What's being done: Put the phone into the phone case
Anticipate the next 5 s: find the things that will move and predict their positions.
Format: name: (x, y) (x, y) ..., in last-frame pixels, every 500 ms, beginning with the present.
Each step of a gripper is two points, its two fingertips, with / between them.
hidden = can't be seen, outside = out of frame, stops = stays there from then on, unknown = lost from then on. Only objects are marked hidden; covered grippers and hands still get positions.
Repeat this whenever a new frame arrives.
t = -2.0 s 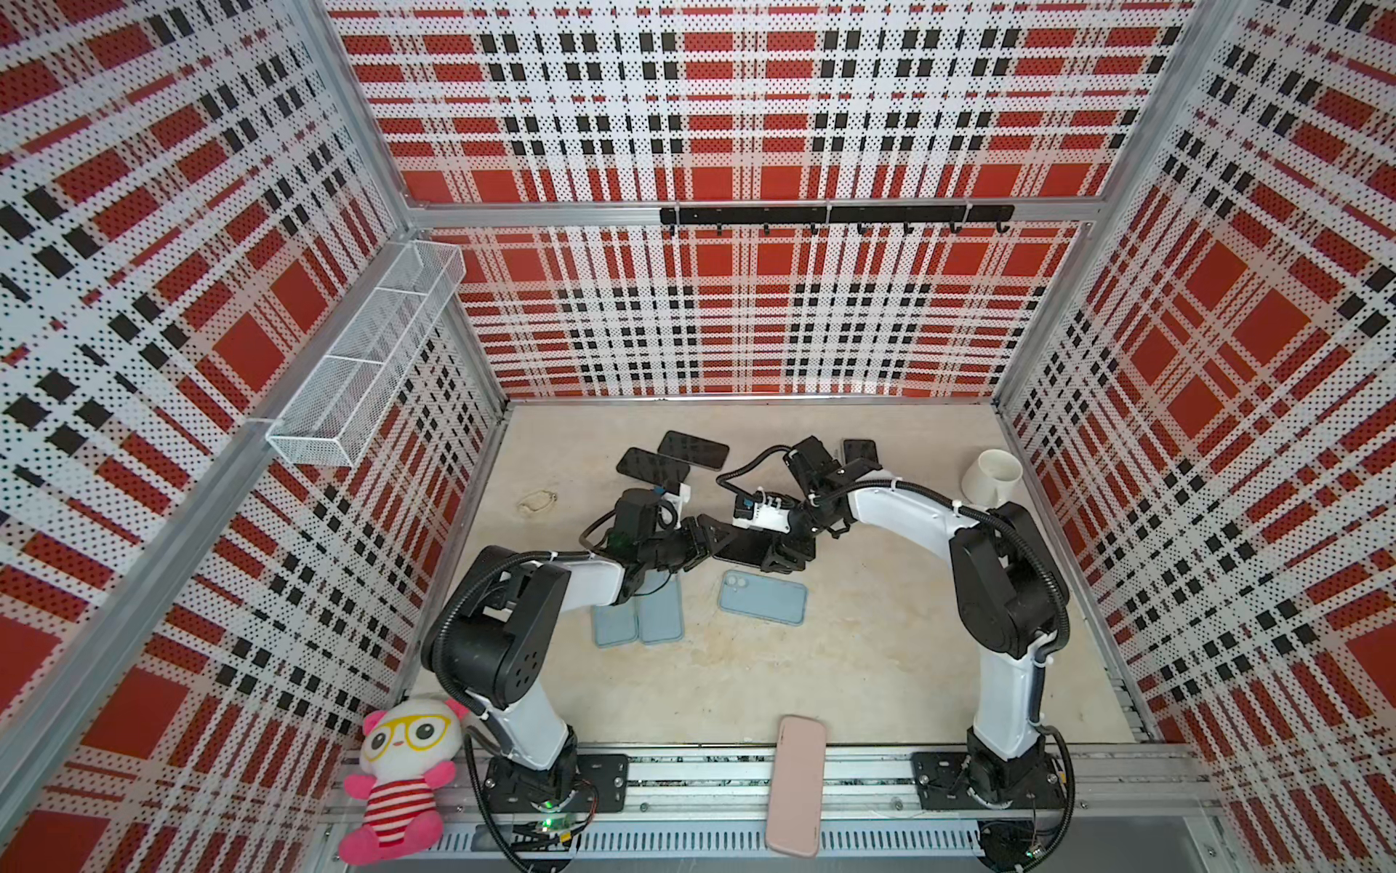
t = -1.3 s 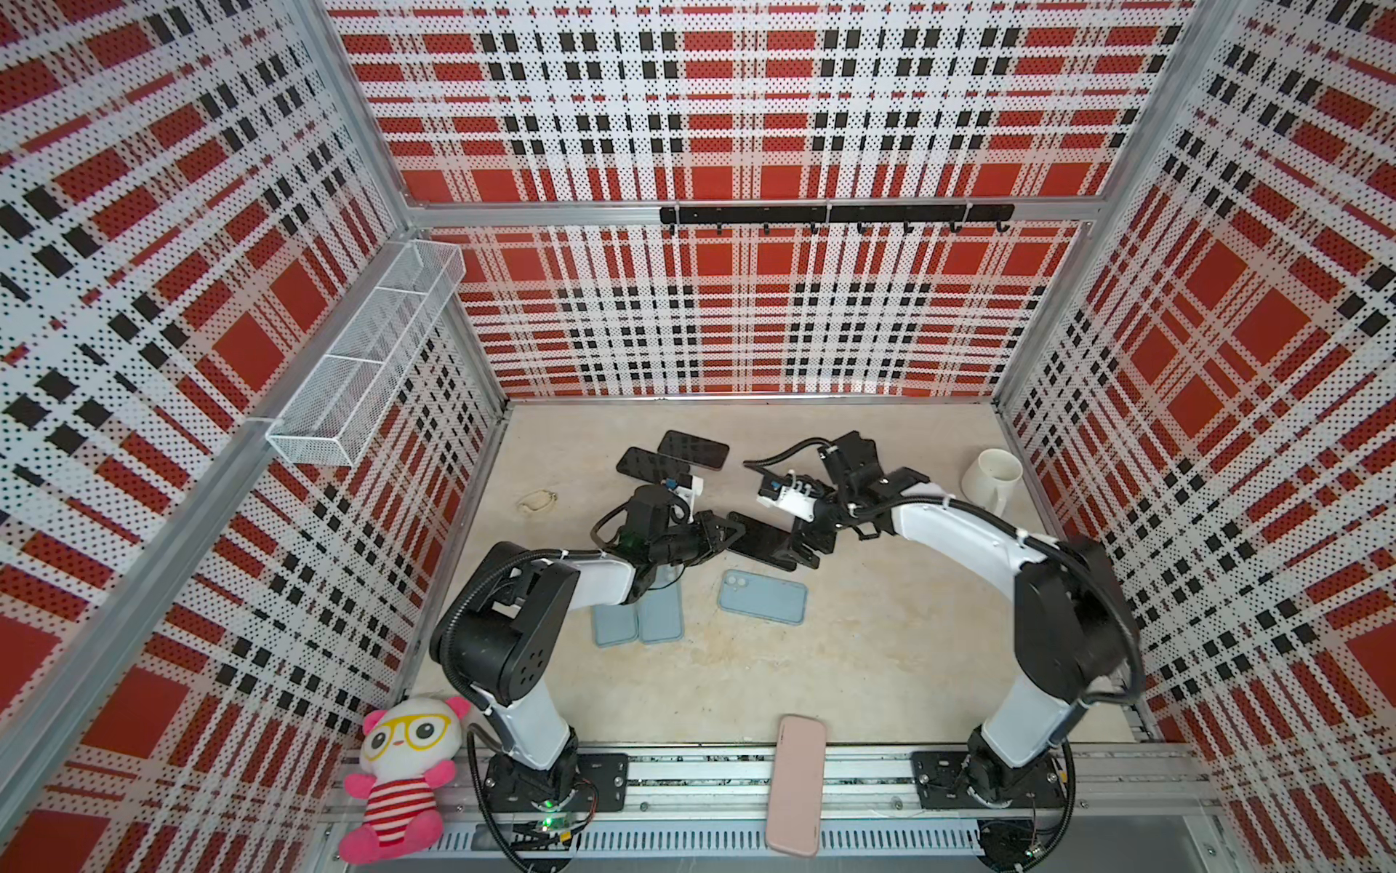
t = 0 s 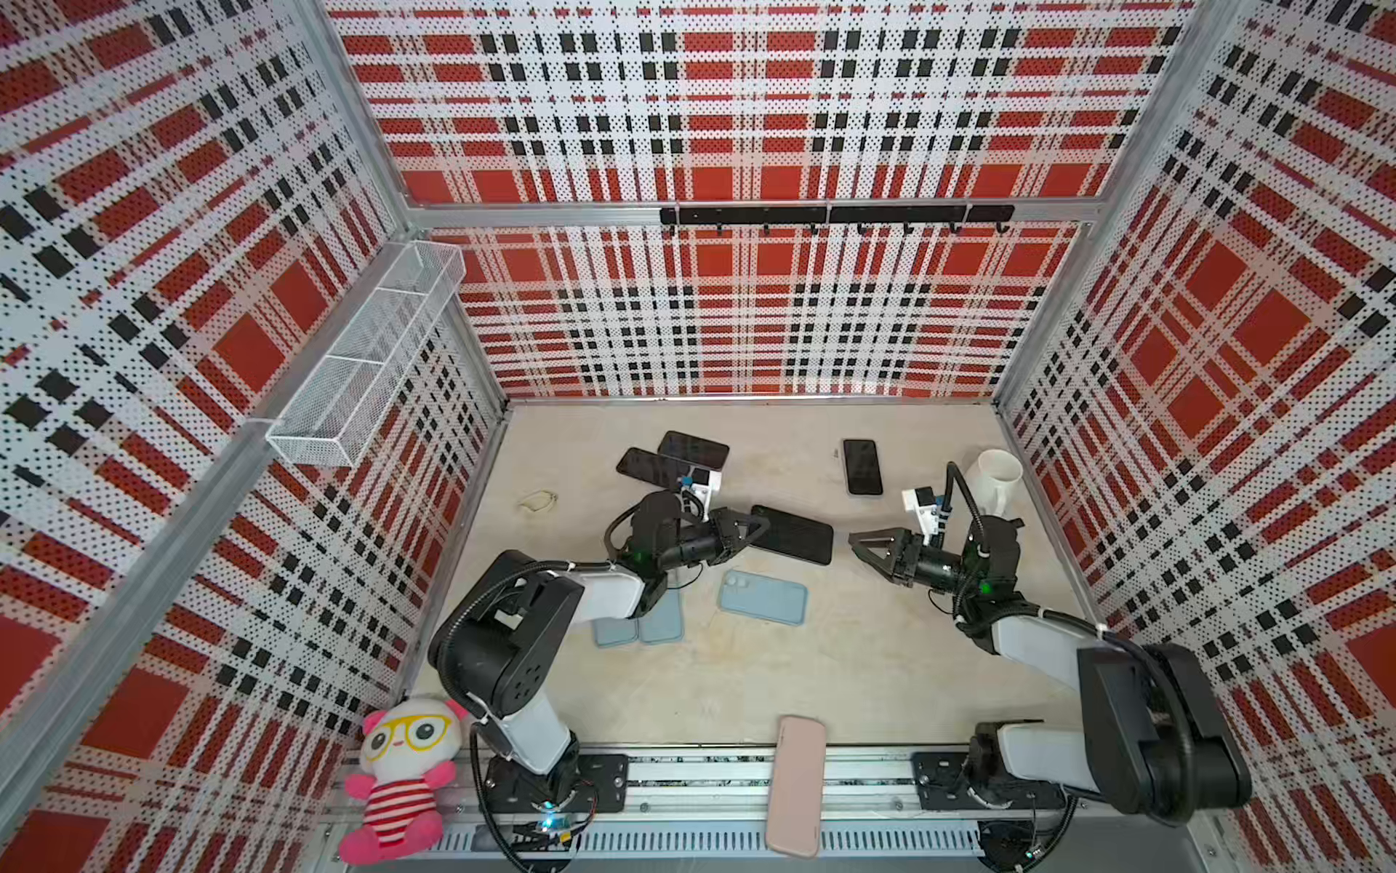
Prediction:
black phone: (790, 535) (791, 536) (792, 529) (803, 524) (808, 516) (827, 495) (847, 531) (851, 546) (851, 550) (827, 565) (814, 589)
robot's left gripper: (767, 525)/(768, 523) (770, 529)/(772, 527) (767, 520)/(769, 518) (779, 517)/(780, 516) (775, 518)/(777, 514) (711, 499)/(730, 493) (703, 571)/(731, 568) (717, 576)/(734, 576) (721, 567)/(725, 567) (718, 554)/(729, 553) (713, 573)/(725, 572)
robot's right gripper: (850, 539)/(853, 547) (825, 546)/(825, 552) (843, 536)/(846, 541) (828, 535)/(827, 538) (828, 528)/(827, 529) (853, 486)/(853, 486) (869, 546)/(870, 548) (872, 552)/(874, 554) (873, 554)/(875, 556) (848, 566)/(849, 568) (834, 592)/(836, 593)

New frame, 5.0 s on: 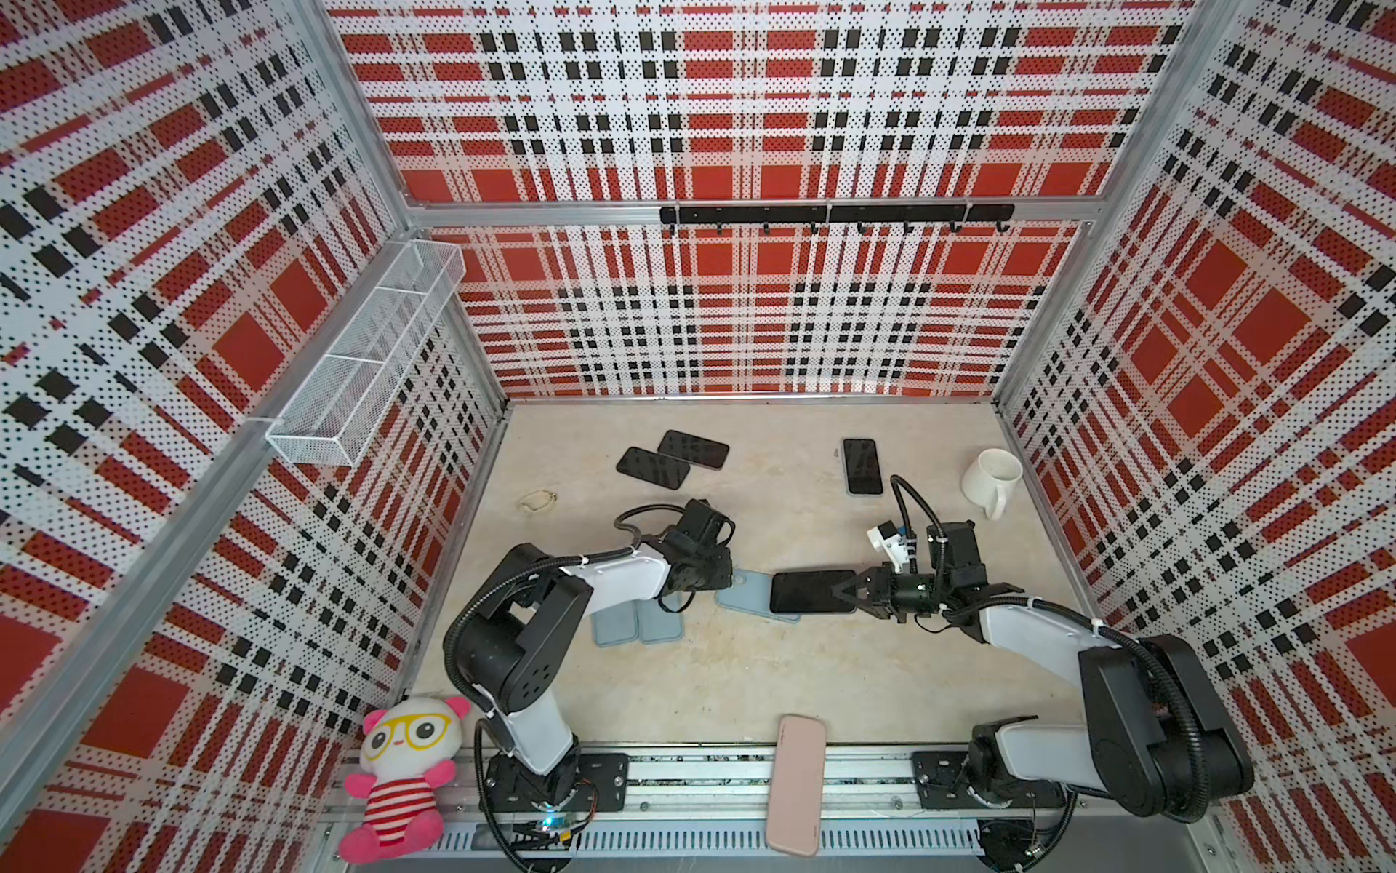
black phone: (814, 589) (806, 583) (797, 577) (782, 579) (774, 582) (766, 586) (762, 583) (760, 578) (764, 578) stops
robot's right gripper: (834, 592)/(836, 593) (824, 587)/(825, 589) (817, 579)/(819, 581) (799, 579)/(801, 580) (784, 584)/(785, 585) (782, 589)/(783, 591) (781, 589)/(782, 591) (778, 578)/(782, 582) (786, 577)/(798, 581) (794, 577)/(807, 580) (802, 572)/(817, 574)

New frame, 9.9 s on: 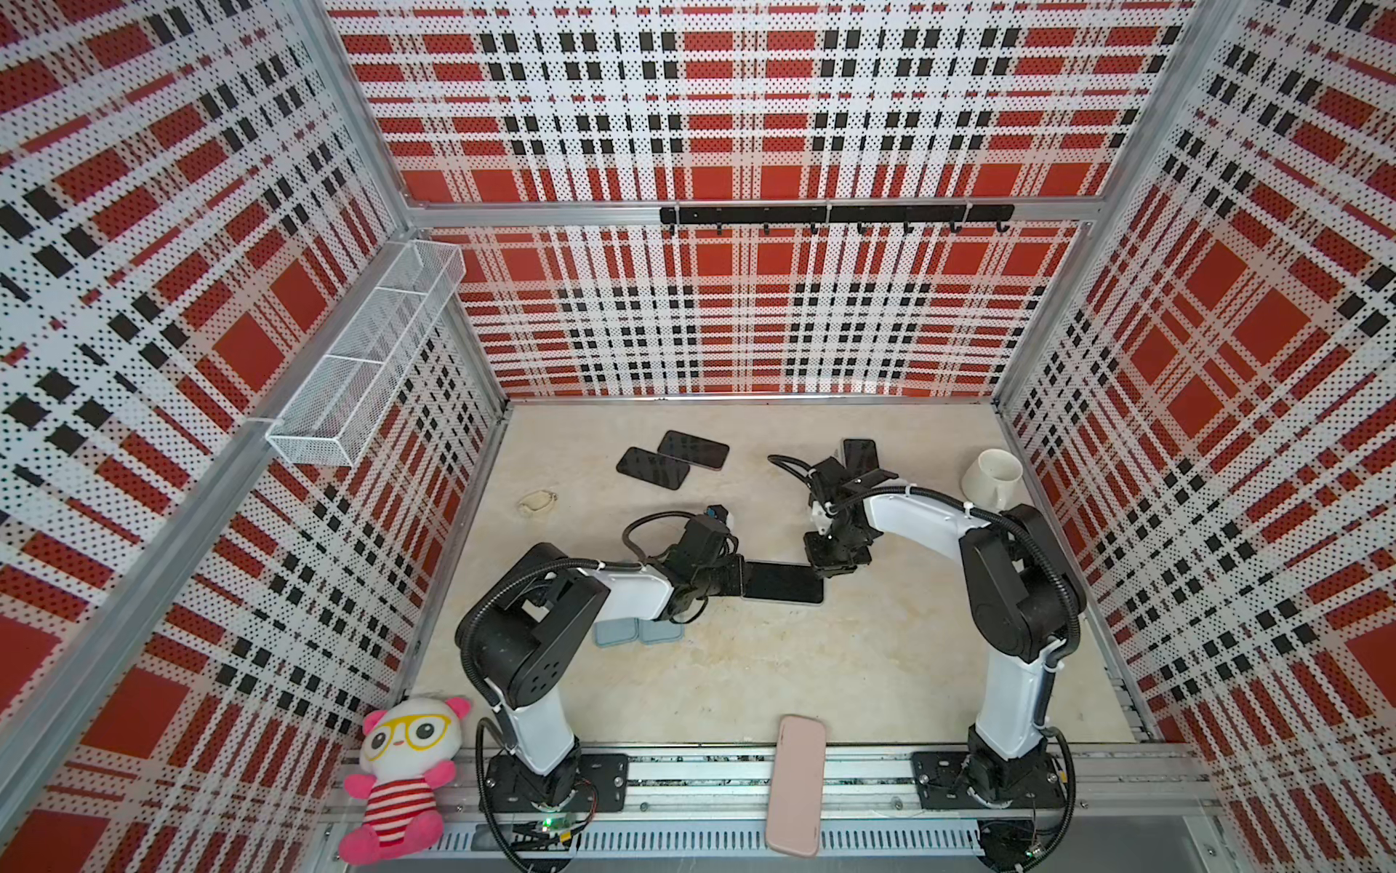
black phone: (783, 581) (783, 581) (783, 581) (783, 581) (783, 581) (783, 581) (783, 581) (783, 580) (785, 567) (795, 525) (810, 488)
light blue phone case: (783, 583) (783, 583) (783, 583) (783, 583) (783, 583) (783, 583) (783, 583) (783, 582) (785, 570) (795, 527) (810, 490)
robot's left gripper: (740, 573)/(751, 573) (740, 573)/(751, 574) (741, 572)/(751, 572) (729, 552)/(754, 554) (693, 479)/(731, 483) (647, 469)/(686, 470) (641, 467)/(680, 468) (641, 465)/(680, 467) stops
robot's right gripper: (819, 574)/(827, 573) (817, 573)/(831, 571) (816, 573)/(823, 572) (814, 565)/(836, 560) (801, 584)/(826, 544) (796, 599)/(801, 551) (792, 605)/(794, 558) (790, 602)/(794, 562) (790, 588)/(805, 554) (795, 536)/(830, 520) (802, 484)/(838, 483)

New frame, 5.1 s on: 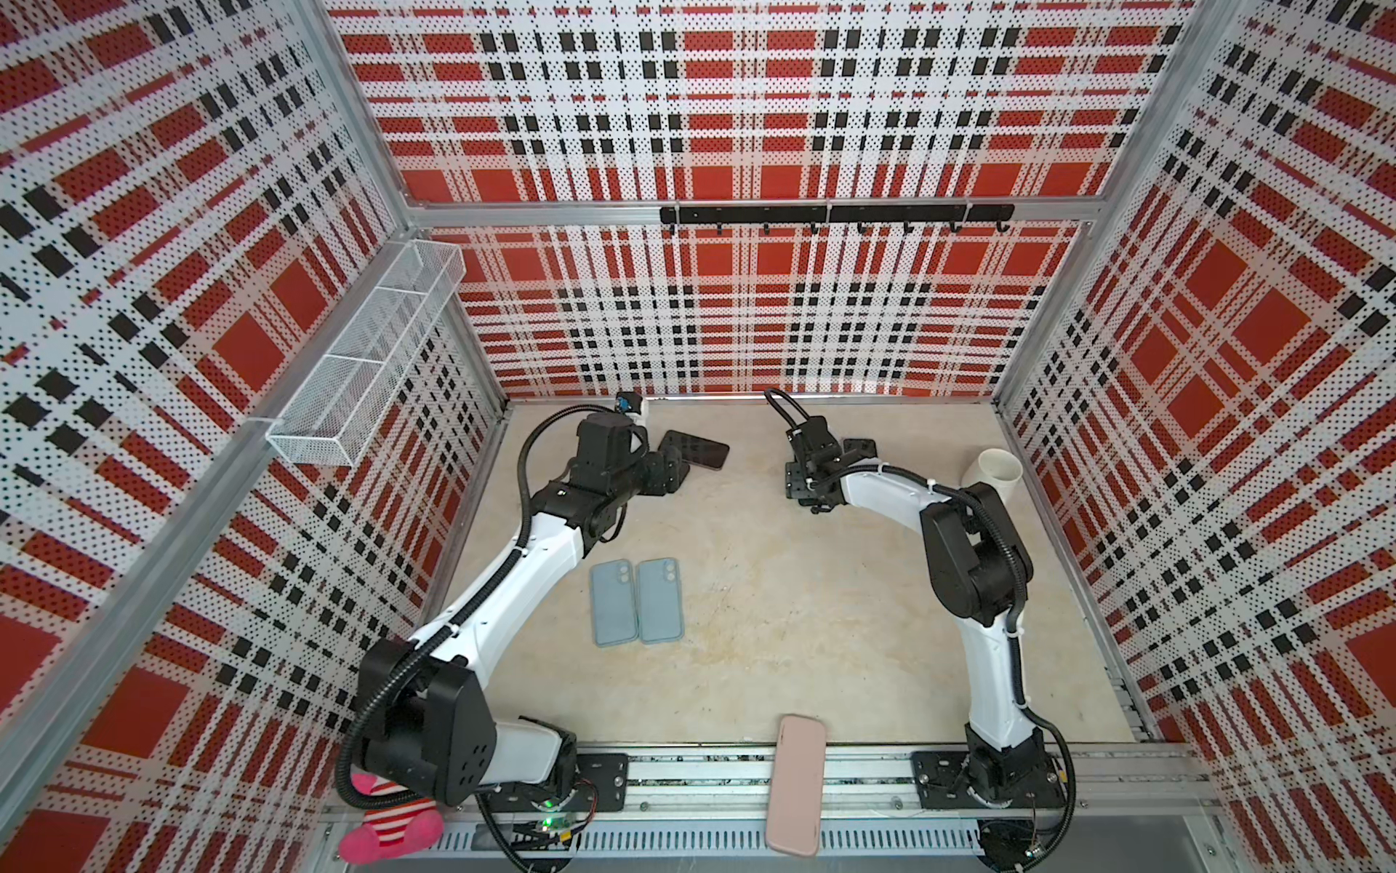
light blue phone case: (659, 598) (659, 598) (659, 598) (659, 598) (659, 598) (659, 598) (659, 598) (690, 596) (717, 594) (726, 594) (736, 594)
robot's left gripper: (637, 455)/(678, 456) (636, 454)/(677, 455) (636, 454)/(677, 455) (636, 454)/(677, 455) (634, 504)/(672, 508) (634, 557)/(672, 563) (655, 582)/(679, 584) (678, 590)/(689, 590) (741, 557)/(761, 561) (726, 539)/(747, 564) (726, 546)/(741, 566)
robot's right gripper: (798, 478)/(834, 477) (798, 469)/(833, 469) (798, 476)/(835, 477) (796, 466)/(843, 467) (814, 516)/(866, 510) (830, 575)/(871, 571) (841, 583)/(884, 578) stops

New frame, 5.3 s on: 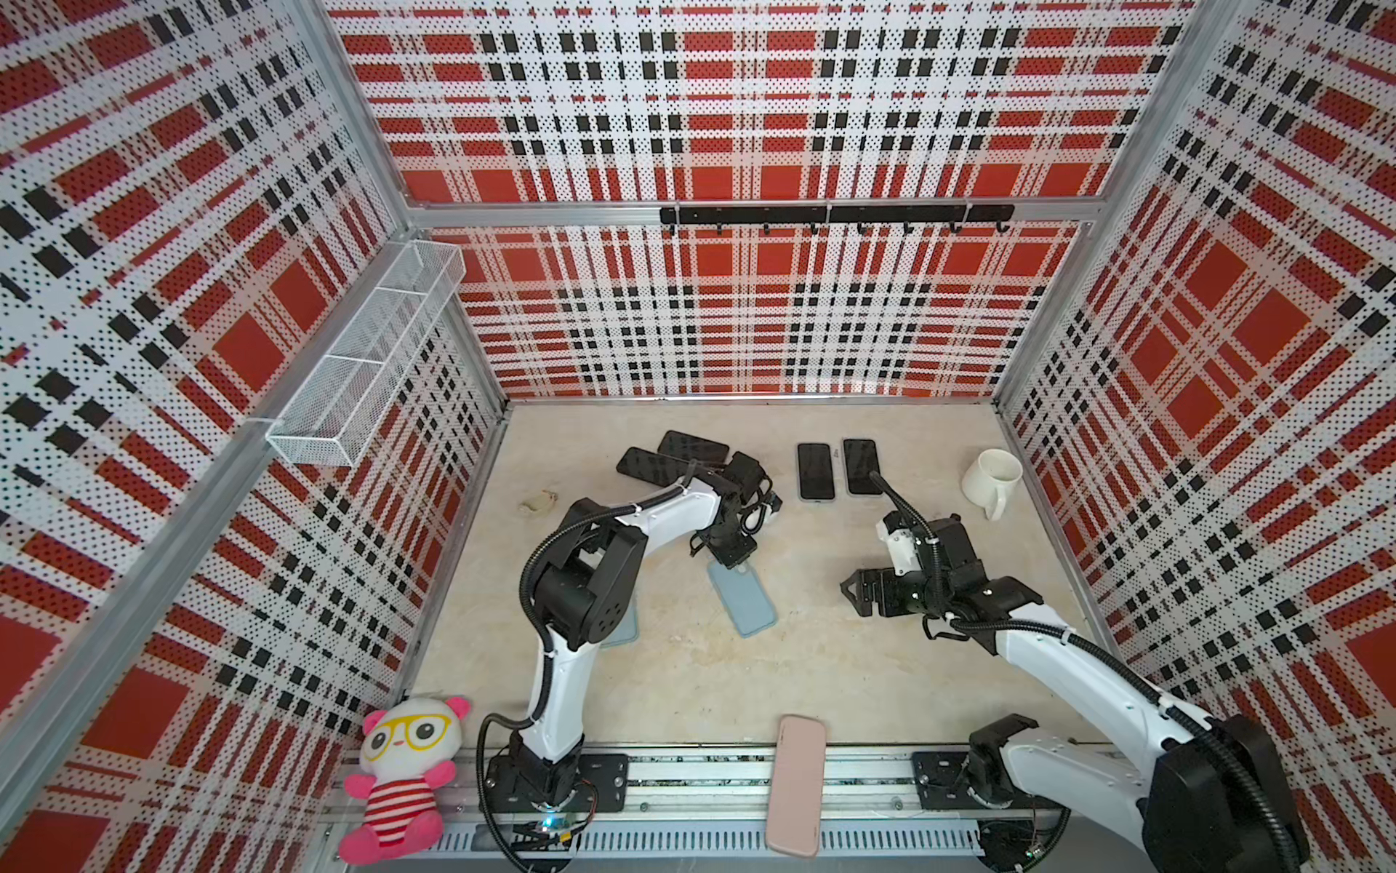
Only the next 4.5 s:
light blue phone case: (742, 594) (740, 566) stops
robot's left gripper: (731, 554)/(734, 557) (691, 547)/(692, 548) (696, 553)/(705, 552) (682, 528)/(707, 526) (615, 465)/(641, 462) (598, 484)/(624, 479) (594, 483)/(630, 474) (610, 415)/(637, 409) (612, 435)/(635, 429) (625, 452)/(644, 447)
robot's right gripper: (844, 587)/(890, 582) (847, 581)/(892, 578) (845, 581)/(890, 578) (838, 567)/(882, 560) (758, 460)/(795, 445) (707, 429)/(736, 401) (719, 465)/(750, 448) (767, 459)/(800, 444) (809, 519)/(839, 511) (827, 526)/(858, 521)

